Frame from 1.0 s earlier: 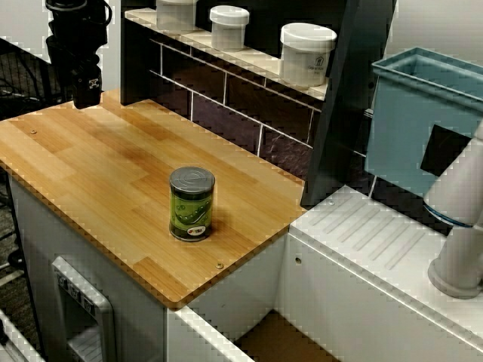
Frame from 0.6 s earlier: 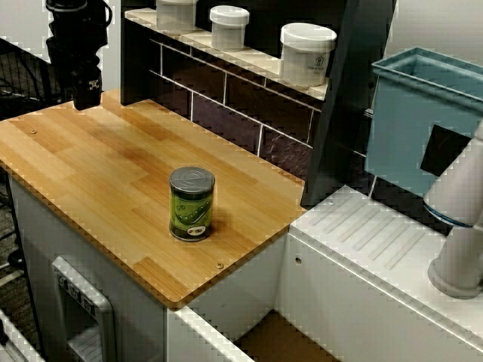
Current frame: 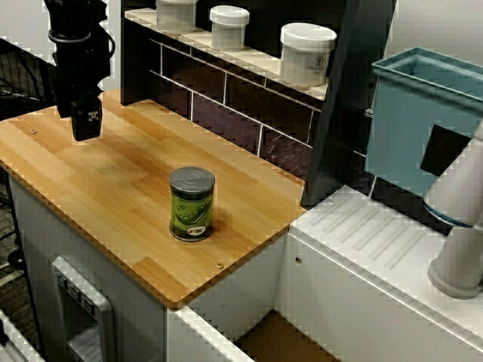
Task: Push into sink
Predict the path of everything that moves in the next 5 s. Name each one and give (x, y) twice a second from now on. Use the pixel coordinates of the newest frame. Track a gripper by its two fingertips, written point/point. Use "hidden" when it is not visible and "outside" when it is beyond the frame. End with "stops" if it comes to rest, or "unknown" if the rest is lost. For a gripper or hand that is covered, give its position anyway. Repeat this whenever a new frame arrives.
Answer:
green tin can: (192, 204) (192, 204) (192, 204) (192, 204) (192, 204) (192, 204) (192, 204) (192, 204) (195, 205) (215, 211) (235, 216)
black robot gripper: (87, 137)/(66, 115) (94, 141)/(73, 118) (106, 144)/(85, 119) (115, 156)/(94, 132) (119, 161)/(98, 140) (128, 168)/(107, 145) (139, 174)/(118, 150) (153, 181)/(133, 156) (163, 192)/(143, 164) (180, 201)/(162, 172) (197, 210)/(180, 179)

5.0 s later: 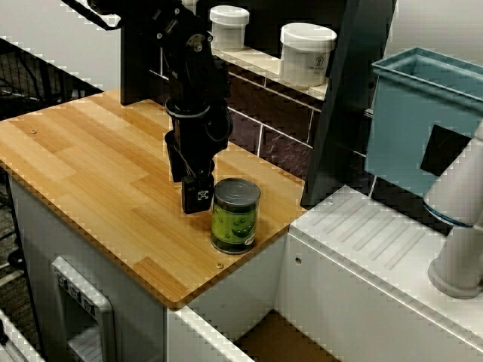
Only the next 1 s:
green tin can: (235, 216) (248, 219) (259, 221)
black robot gripper: (197, 210)/(180, 179) (211, 217)/(195, 185) (223, 225)/(211, 192)

